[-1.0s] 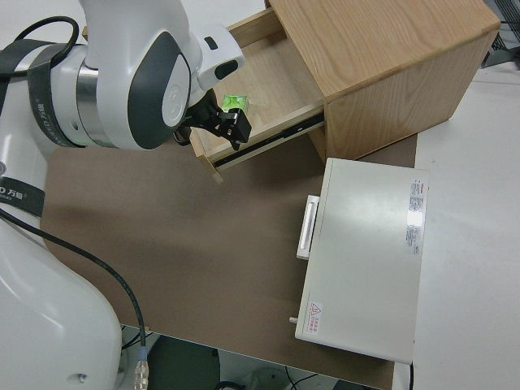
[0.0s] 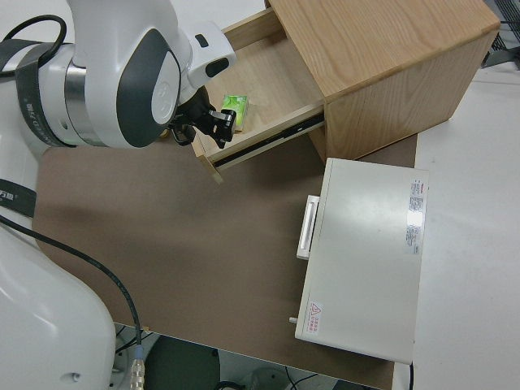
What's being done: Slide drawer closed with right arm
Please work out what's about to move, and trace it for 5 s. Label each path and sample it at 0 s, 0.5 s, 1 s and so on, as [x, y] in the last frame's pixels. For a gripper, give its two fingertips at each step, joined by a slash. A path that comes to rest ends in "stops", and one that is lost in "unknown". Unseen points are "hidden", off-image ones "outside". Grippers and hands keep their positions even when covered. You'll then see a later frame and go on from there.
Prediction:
wooden drawer with black handle: [241, 91] [241, 91] [241, 91] [241, 91] [241, 91] [241, 91] [242, 90] [247, 88] [258, 84] [280, 74] [304, 63]
small green carton: [232, 113] [232, 113] [232, 113] [232, 113] [232, 113] [232, 113] [233, 112] [238, 110] [249, 105] [271, 96] [295, 85]
black robot gripper: [222, 147]/[176, 138] [206, 147]/[169, 135] [191, 146]/[162, 131] [176, 145]/[156, 128] [169, 144]/[153, 127] [163, 142]/[150, 125] [160, 140]/[151, 123] [171, 136]/[161, 119] [181, 134]/[172, 117] [209, 129]/[199, 111] [239, 122]/[229, 105]

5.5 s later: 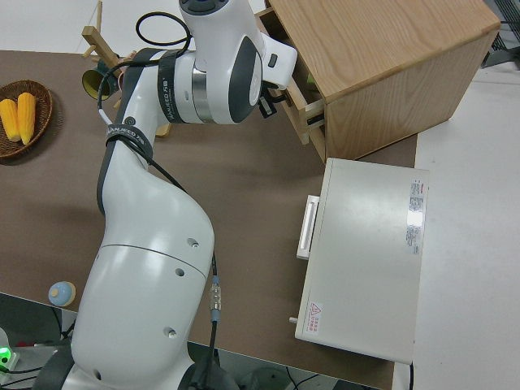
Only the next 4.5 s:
wooden drawer with black handle: [326, 54] [334, 50] [341, 47] stops
black robot gripper: [266, 116]/[258, 99] [281, 114]/[271, 97] [296, 112]/[285, 95] [296, 114]/[279, 99] [284, 120]/[259, 106] [273, 125]/[239, 114] [262, 131]/[221, 123] [252, 137]/[202, 133] [250, 139]/[200, 134] [249, 141]/[199, 135]

